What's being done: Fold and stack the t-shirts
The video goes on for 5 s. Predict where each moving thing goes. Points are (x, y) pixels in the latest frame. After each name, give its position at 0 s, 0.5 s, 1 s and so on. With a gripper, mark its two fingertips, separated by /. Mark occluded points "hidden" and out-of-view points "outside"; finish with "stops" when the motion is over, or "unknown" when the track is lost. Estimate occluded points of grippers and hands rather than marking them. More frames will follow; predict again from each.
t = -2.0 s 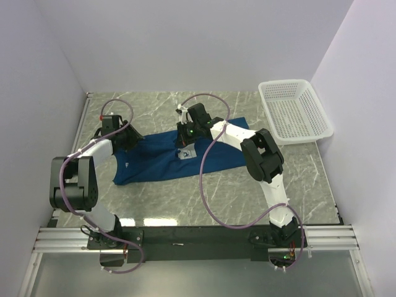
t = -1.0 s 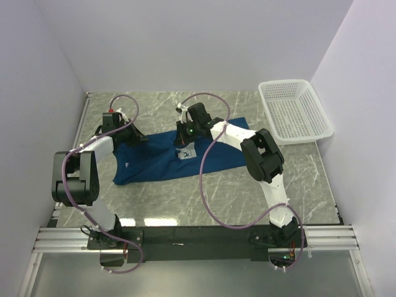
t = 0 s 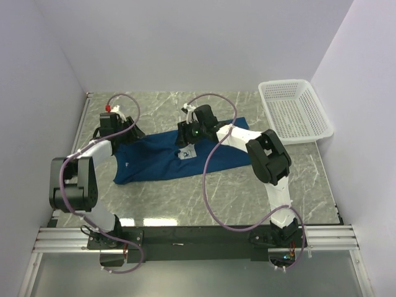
robot's left gripper: (138, 137)/(144, 134) (136, 134)/(145, 130) (140, 142)/(148, 137) (144, 143)/(150, 140) (148, 135)/(148, 135) (150, 129)/(151, 129) (148, 129)/(149, 128) (147, 129)/(149, 129) (144, 128)/(146, 127) (138, 126)/(140, 126) (138, 135)/(140, 134)
robot's right gripper: (176, 144)/(184, 140) (169, 131)/(177, 128) (172, 142)/(178, 140) (170, 139)/(175, 138) (170, 141)/(175, 140) (171, 140)/(176, 139) (173, 138)/(179, 136) (171, 139)/(175, 138) (172, 139)/(173, 139) (175, 137)/(175, 137) (176, 131)/(177, 131)

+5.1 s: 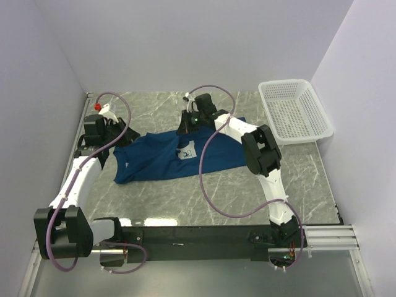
blue t-shirt: (184, 153) (184, 153) (184, 153) (184, 153) (184, 153) (184, 153) (184, 153) (184, 153) (184, 154) (190, 163) (191, 164)
robot's left gripper: (138, 135)/(139, 135) (138, 141)/(139, 141) (124, 168)/(131, 160) (120, 185)/(125, 177) (120, 184)/(122, 182) (120, 182)/(120, 182) (117, 181)/(117, 181) (115, 181)/(115, 181) (115, 183)/(115, 183) (115, 187)/(115, 187) (109, 178)/(116, 164)
robot's right gripper: (177, 133)/(177, 133) (180, 138)/(183, 137) (194, 147)/(202, 132) (220, 159)/(229, 144) (239, 168)/(246, 151) (250, 176)/(250, 158) (251, 169)/(251, 158) (252, 163)/(252, 160) (254, 164)/(254, 164) (261, 181)/(261, 181) (248, 168)/(256, 147)

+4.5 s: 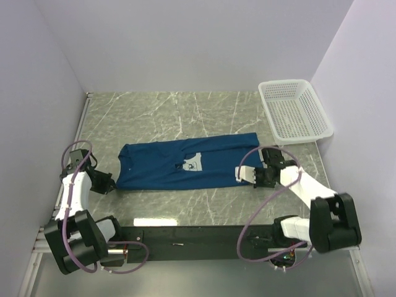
robot's left gripper: (116, 188)/(116, 188) (109, 176)/(117, 161) (140, 143)/(148, 138) (149, 148)/(156, 143) (153, 147)/(158, 142) (157, 145)/(159, 144) (155, 143)/(158, 141) (121, 130)/(132, 121) (124, 156)/(130, 147) (126, 152)/(130, 146) (125, 152)/(127, 150)
robot's right gripper: (262, 182)/(262, 182) (244, 167)/(253, 147) (225, 180)/(225, 168) (225, 177)/(227, 165) stops

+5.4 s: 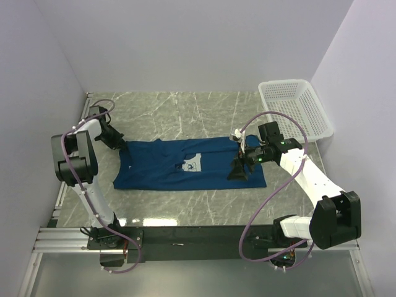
blue t-shirt: (190, 164) (179, 155) (176, 152) (176, 152) (177, 162) (179, 176) (173, 170) (166, 163) (161, 157) stops
robot's left gripper: (126, 147)/(126, 147) (126, 122)/(126, 122) (109, 110)/(117, 102) (101, 142)/(109, 131) (122, 181)/(127, 169) (124, 177)/(128, 168) (123, 151)/(123, 151) (125, 119)/(130, 113) (97, 130)/(107, 117) (122, 160)/(130, 149) (153, 196)/(162, 186)
robot's right gripper: (227, 178)/(230, 166) (227, 180)/(230, 166) (201, 196)/(201, 181) (198, 183)/(199, 178) (194, 198)/(194, 198) (197, 195)/(197, 180) (203, 183)/(205, 170) (192, 152)/(201, 146) (176, 129)/(185, 130) (174, 113)/(181, 116) (212, 181)/(208, 161)

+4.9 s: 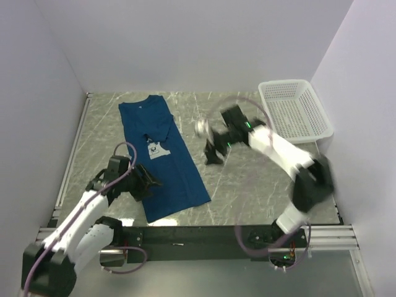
blue t-shirt: (161, 157) (161, 157) (161, 157) (161, 157) (161, 157) (161, 157) (177, 154) (191, 152) stops
robot's left gripper: (153, 193)/(161, 183) (151, 211)/(158, 200) (138, 174)/(150, 161) (138, 183)/(149, 170) (137, 180)/(147, 166) (136, 180)/(146, 167) (144, 185)/(155, 171) (152, 193)/(164, 183) (155, 214)/(163, 202) (163, 206)/(163, 205) (162, 203)/(162, 203)
robot's right gripper: (205, 165)/(205, 149) (215, 208)/(206, 191) (196, 143)/(204, 137) (177, 126)/(185, 129) (171, 131)/(178, 134) (177, 136)/(177, 136) (204, 135)/(204, 135) (218, 136)/(228, 135) (219, 195)/(217, 174) (223, 214)/(215, 196) (215, 206)/(213, 203)

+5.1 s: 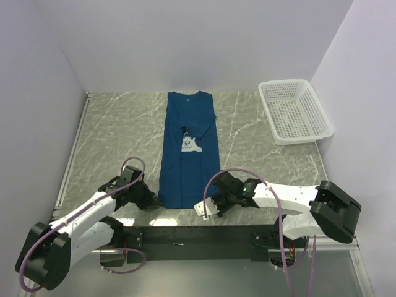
blue t-shirt: (191, 152) (191, 139) (190, 132) (190, 129) stops
robot's left gripper: (162, 203)/(162, 203) (168, 172)/(168, 172) (169, 134)/(169, 134) (169, 132)/(169, 132) (170, 129)/(170, 129) (170, 126)/(170, 126) (170, 125)/(170, 125) (171, 123)/(171, 123) (159, 123)/(163, 114) (157, 160)/(164, 153) (161, 160)/(168, 154)
robot's right gripper: (215, 204)/(214, 204) (211, 166)/(211, 166) (209, 139)/(209, 139) (211, 132)/(211, 132) (211, 124)/(211, 124) (211, 123)/(211, 123) (212, 123)/(212, 123) (212, 119)/(212, 119) (212, 115)/(225, 106) (216, 161)/(217, 146) (212, 164)/(211, 149)

